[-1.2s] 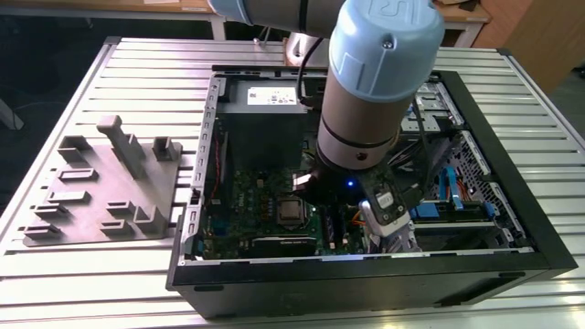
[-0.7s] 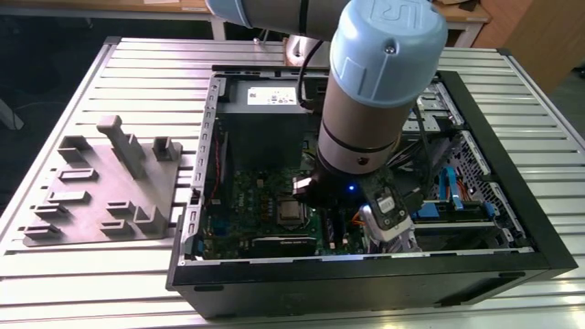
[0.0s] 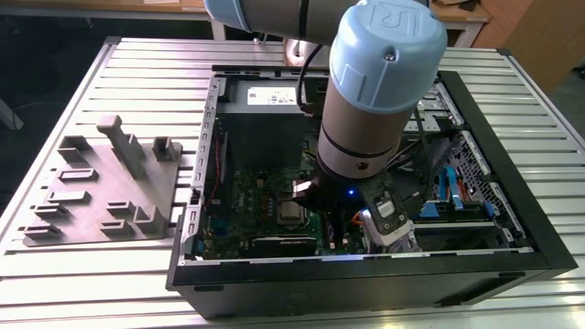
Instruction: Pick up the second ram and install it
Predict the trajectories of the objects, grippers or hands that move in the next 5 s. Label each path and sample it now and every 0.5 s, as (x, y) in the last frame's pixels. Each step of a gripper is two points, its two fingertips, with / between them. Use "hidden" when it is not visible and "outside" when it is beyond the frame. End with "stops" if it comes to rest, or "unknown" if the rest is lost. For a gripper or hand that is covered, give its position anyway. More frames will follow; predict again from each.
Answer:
gripper: (330, 216)/(330, 216) (330, 217)/(330, 217) (330, 217)/(330, 217) (330, 218)/(329, 218) (330, 218)/(329, 218) (330, 215)/(330, 215) (331, 212)/(331, 212) (332, 210)/(332, 210) (332, 209)/(332, 209) (330, 201)/(330, 201) (328, 193)/(328, 193)

